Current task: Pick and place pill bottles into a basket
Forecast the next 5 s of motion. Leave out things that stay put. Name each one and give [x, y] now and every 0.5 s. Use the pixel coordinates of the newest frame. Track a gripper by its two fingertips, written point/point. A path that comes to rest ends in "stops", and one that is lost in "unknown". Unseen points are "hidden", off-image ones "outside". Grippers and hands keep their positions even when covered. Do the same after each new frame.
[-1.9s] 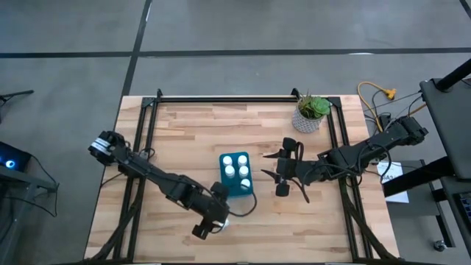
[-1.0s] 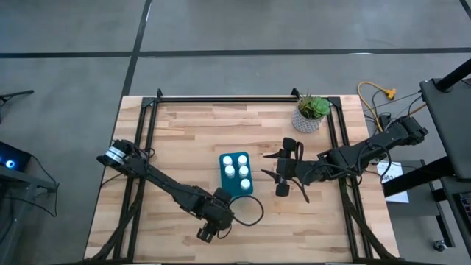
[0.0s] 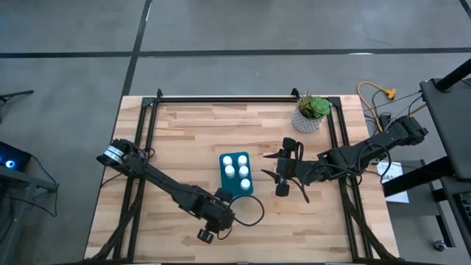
robot's left gripper: [227, 219]/[224, 226] [226, 205]/[223, 212] [228, 190]/[225, 197] [228, 181]/[226, 188] [230, 178]/[228, 185] [231, 180]/[230, 187] [233, 181]/[231, 188] [235, 177]/[231, 191] [232, 176]/[229, 191] [224, 170]/[220, 186] [218, 168]/[212, 184]

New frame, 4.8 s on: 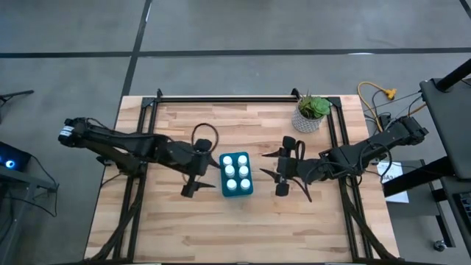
robot's left gripper: [221, 168]/[215, 185] [213, 168]/[207, 185] [218, 152]/[216, 168] [225, 142]/[224, 157] [211, 137]/[211, 153] [194, 133]/[194, 150] [173, 133]/[173, 150] [171, 136]/[171, 152] [172, 136]/[171, 152] [182, 142]/[182, 158] [186, 146]/[185, 161]
robot's right gripper: [260, 168]/[262, 156] [266, 169]/[268, 158] [279, 169]/[278, 157] [279, 162]/[278, 150] [288, 156]/[286, 145] [310, 152]/[308, 140] [331, 153]/[328, 140] [331, 153]/[329, 140] [322, 150]/[320, 139] [307, 157]/[306, 146] [298, 155]/[298, 145]

